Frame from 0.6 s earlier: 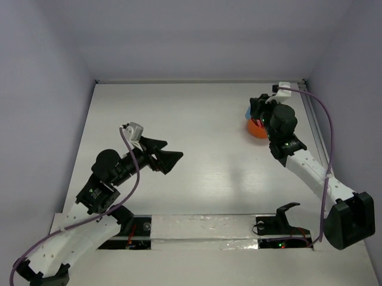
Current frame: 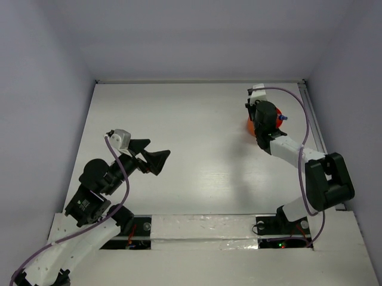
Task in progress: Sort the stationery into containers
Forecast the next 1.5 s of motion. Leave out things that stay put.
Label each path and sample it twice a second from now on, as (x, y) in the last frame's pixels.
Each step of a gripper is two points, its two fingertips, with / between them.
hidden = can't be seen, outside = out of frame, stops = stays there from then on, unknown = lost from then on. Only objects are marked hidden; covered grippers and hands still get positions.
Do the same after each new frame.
robot's left gripper: (151, 140)/(170, 150) (150, 140)/(169, 150) (148, 139)/(168, 149) (140, 129)/(162, 136)
robot's right gripper: (257, 103)/(259, 103) (257, 107)/(260, 107) (253, 106)/(273, 106) (265, 103)/(285, 99)

